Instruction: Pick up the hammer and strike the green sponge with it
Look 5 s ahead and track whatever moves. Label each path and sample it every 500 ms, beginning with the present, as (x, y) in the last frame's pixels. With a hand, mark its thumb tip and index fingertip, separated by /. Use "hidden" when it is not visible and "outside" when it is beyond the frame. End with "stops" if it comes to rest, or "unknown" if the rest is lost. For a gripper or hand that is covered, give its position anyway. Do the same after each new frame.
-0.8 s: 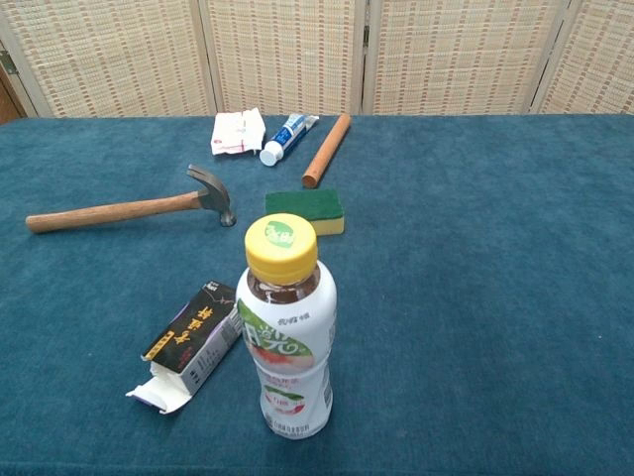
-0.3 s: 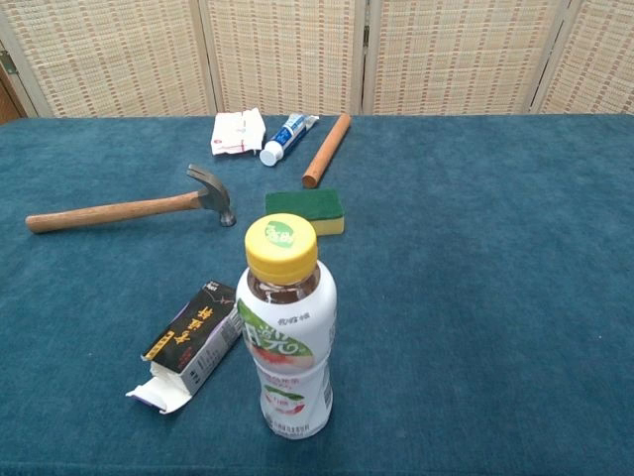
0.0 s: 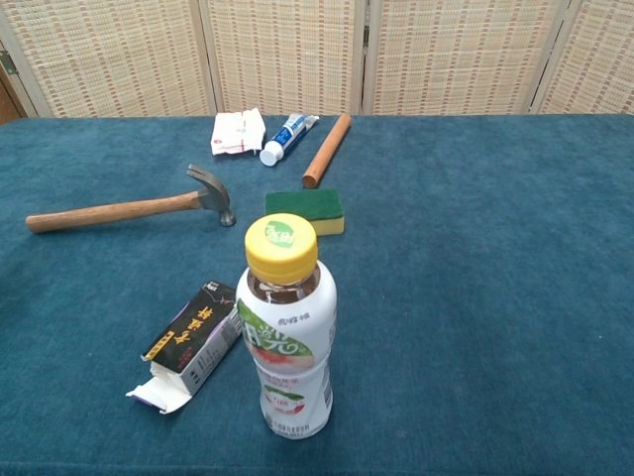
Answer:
claw hammer with wooden handle: (139, 206) (139, 206) (139, 206) (139, 206) (139, 206) (140, 207) (140, 207) (150, 199) (164, 185) (190, 153) (196, 137)
five-fingered robot hand: outside outside (133, 226)/(158, 175) (154, 229)/(168, 195) (164, 227)/(174, 195) (167, 218)/(176, 198) (166, 214)/(175, 200) (177, 206)/(185, 204) (193, 192)/(200, 200) (219, 160)/(231, 171) (225, 143)/(239, 154)

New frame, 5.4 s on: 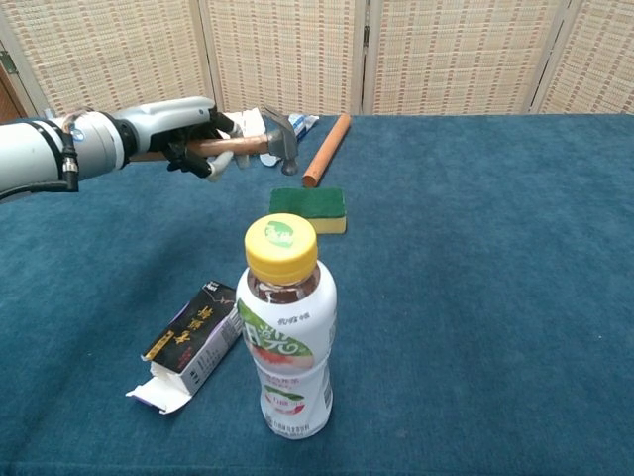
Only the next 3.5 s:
claw hammer with wooden handle: (201, 148) (226, 181) (209, 171) (177, 156) (146, 161) (133, 205) (139, 238) (139, 238)
five-fingered robot hand: (231, 154)/(244, 165) (252, 192)/(262, 201) (237, 180)/(247, 191) (206, 163)/(218, 175) (176, 170)/(187, 180) (153, 199)/(168, 172) (141, 203)/(164, 124) outside

